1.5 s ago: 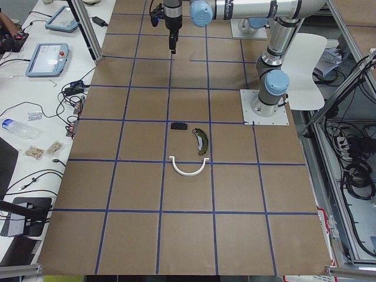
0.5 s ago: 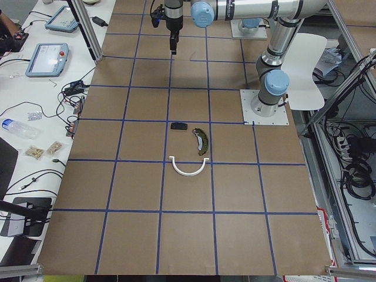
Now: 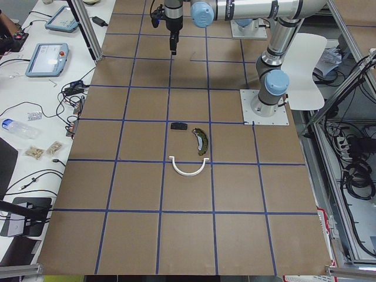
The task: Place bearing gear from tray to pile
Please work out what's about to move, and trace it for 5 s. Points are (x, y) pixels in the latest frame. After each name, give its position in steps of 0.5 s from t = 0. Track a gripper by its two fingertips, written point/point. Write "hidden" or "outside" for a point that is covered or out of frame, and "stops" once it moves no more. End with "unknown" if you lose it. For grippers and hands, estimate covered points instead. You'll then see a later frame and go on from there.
robot's right gripper: outside outside outside outside outside outside outside outside outside (164, 11)/(164, 9) (174, 41)/(174, 39)

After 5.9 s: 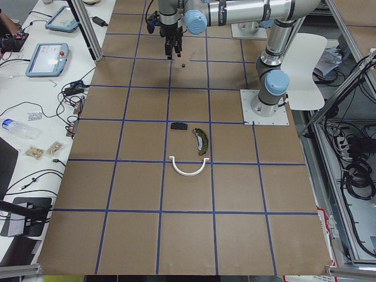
small black bearing gear: (183, 65) (183, 65) (183, 65) (183, 65) (183, 65) (182, 65) (177, 64) (173, 63) (170, 78) (168, 102) (166, 126)
robot's left gripper: (170, 60)/(173, 47) (168, 60)/(169, 48) (172, 57)/(174, 47) (180, 66)/(182, 56) (182, 68)/(184, 58) (183, 67)/(184, 63) (183, 67)/(184, 64) (177, 64)/(177, 61) (164, 76)/(164, 73) (163, 105)/(164, 102) (171, 128)/(172, 124)
robot's right gripper: (180, 56)/(181, 52) (167, 29)/(168, 21) outside outside outside outside outside outside outside outside (178, 8)/(177, 7)

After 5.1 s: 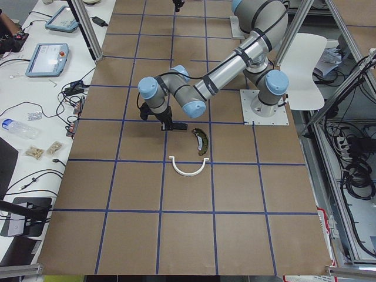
small black bearing gear: (166, 129) (172, 135) (176, 137) (180, 139) stops
small black bearing gear: (177, 10) (177, 29) (178, 50) (179, 71) hidden hidden hidden (179, 71) stops
robot's left gripper: (172, 129)/(172, 126) (175, 135)/(175, 132) (180, 139)/(180, 135) (178, 142)/(179, 130) (168, 121)/(170, 108) (165, 92)/(167, 80) (169, 69)/(172, 58) (178, 64)/(180, 54) (179, 71)/(181, 61) (180, 72)/(182, 65) (180, 73)/(181, 66)
robot's right gripper: (178, 10)/(177, 9) (177, 30)/(176, 29) (178, 52)/(177, 51) (180, 62)/(179, 59) (173, 42)/(172, 35) (172, 6)/outside outside outside outside outside outside

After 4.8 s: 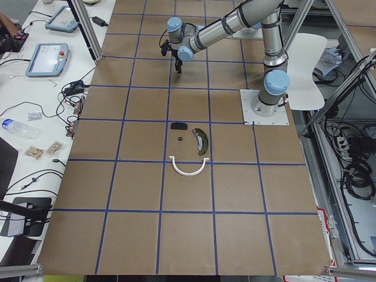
small black bearing gear: (179, 71) (179, 71) (175, 71) (168, 72) (163, 93) (167, 120) (174, 140) (177, 142) (178, 143) stops
robot's left gripper: (180, 73)/(181, 66) (180, 73)/(181, 67) (179, 71)/(179, 69) (169, 72)/(169, 70) (163, 93)/(163, 90) (171, 127)/(171, 123) (180, 142)/(180, 138) (180, 143)/(180, 139) (181, 144)/(181, 140) (181, 145)/(181, 138) (175, 142)/(175, 128)

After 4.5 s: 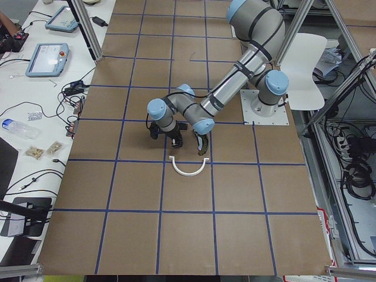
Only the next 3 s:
robot's left gripper: (181, 145)/(181, 138) (175, 142)/(175, 128) (167, 111)/(167, 97) (165, 74)/(165, 61) (169, 57)/(169, 44) (176, 50)/(177, 38) (178, 50)/(180, 38)

